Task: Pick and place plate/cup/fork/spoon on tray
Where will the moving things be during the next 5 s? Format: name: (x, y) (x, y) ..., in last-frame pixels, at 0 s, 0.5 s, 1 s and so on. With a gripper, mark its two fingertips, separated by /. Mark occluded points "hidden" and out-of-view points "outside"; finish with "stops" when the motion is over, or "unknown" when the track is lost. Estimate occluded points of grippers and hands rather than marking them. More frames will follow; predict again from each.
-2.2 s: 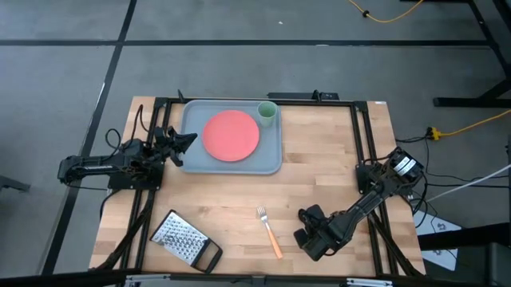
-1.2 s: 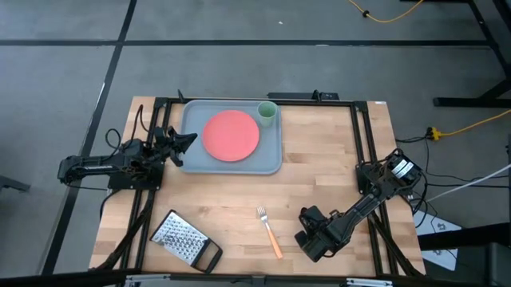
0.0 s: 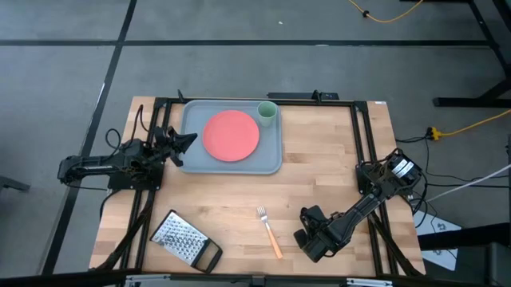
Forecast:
robot's right gripper: (309, 228)/(312, 227) (310, 228)/(312, 226) (310, 229)/(313, 228) (310, 230)/(312, 229) (304, 226)/(305, 226) (295, 217)/(295, 217) (292, 212)/(292, 212) (290, 207)/(290, 207) (291, 211)/(291, 211) (295, 208)/(295, 207) (296, 208)/(299, 205)

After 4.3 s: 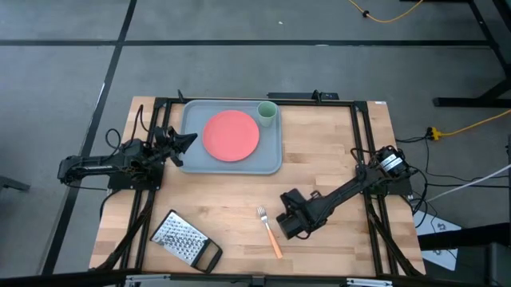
robot's right gripper: (294, 208)/(295, 208) (296, 207)/(298, 206) (294, 211)/(300, 207) (293, 213)/(299, 209) (294, 213)/(294, 213) (278, 197)/(278, 197) (269, 149)/(269, 149) (266, 145)/(267, 145) (265, 148)/(267, 148) (265, 148)/(269, 147) (270, 160)/(274, 159)

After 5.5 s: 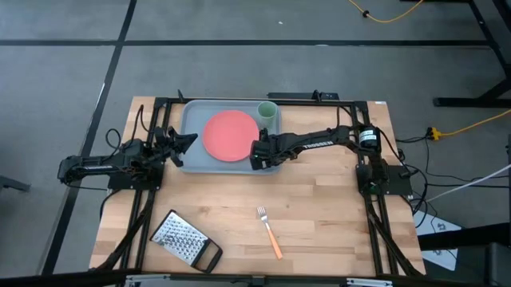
robot's right gripper: (269, 161)/(269, 161) (267, 162)/(267, 162) (263, 164)/(264, 163) (259, 158)/(259, 158) (269, 205)/(270, 205) (264, 229)/(265, 228) (269, 230)/(269, 230) (265, 228)/(266, 228) (261, 229)/(261, 228) (276, 214)/(277, 214) (270, 239)/(270, 239)

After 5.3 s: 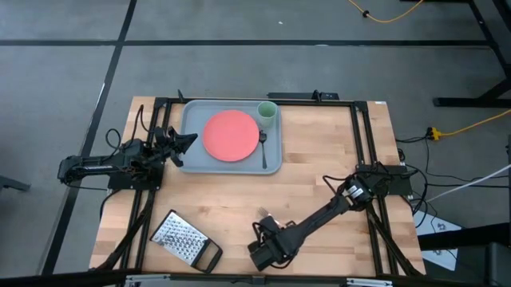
fork with wooden handle: (275, 231) (279, 228) (280, 228) (270, 222) (260, 215) (246, 207) (228, 198) stops
robot's right gripper: (269, 239)/(270, 238) (288, 234)/(289, 234) (292, 233)/(292, 232) (287, 228)/(288, 228) (280, 224)/(280, 224) (251, 205)/(251, 205) (220, 194)/(221, 194) (253, 172)/(254, 171) (299, 162)/(300, 161) (309, 165)/(309, 164) (318, 170)/(318, 169)

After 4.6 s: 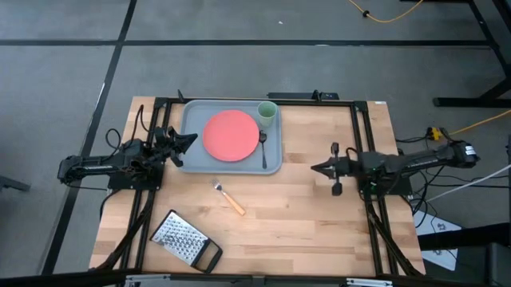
fork with wooden handle: (228, 198) (228, 198) (228, 198) (228, 198) (228, 198) (228, 198) (228, 198) (228, 198) (228, 198) hidden (217, 201)
robot's left gripper: (198, 135)/(198, 135) (198, 135)/(198, 135) (198, 135)/(198, 135) (196, 133)/(196, 133) (189, 126)/(189, 126) (236, 159)/(236, 159) (242, 189)/(242, 189) (241, 201)/(241, 201) (240, 203)/(240, 203) (239, 207)/(239, 207) (228, 213)/(228, 213)

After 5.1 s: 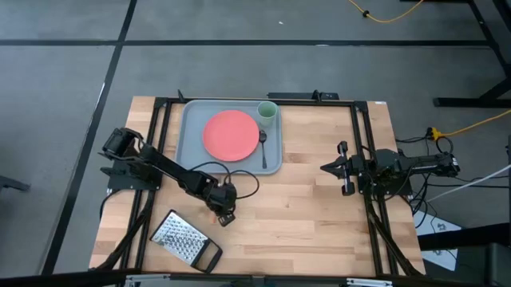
robot's left gripper: (226, 213)/(226, 213) (222, 200)/(222, 200) (214, 193)/(214, 193) (222, 190)/(222, 190) (222, 189)/(224, 191) (224, 208)/(228, 211) (209, 212)/(214, 213) (207, 206)/(212, 207) (208, 201)/(213, 203) (206, 205)/(210, 206) (216, 209)/(217, 210)

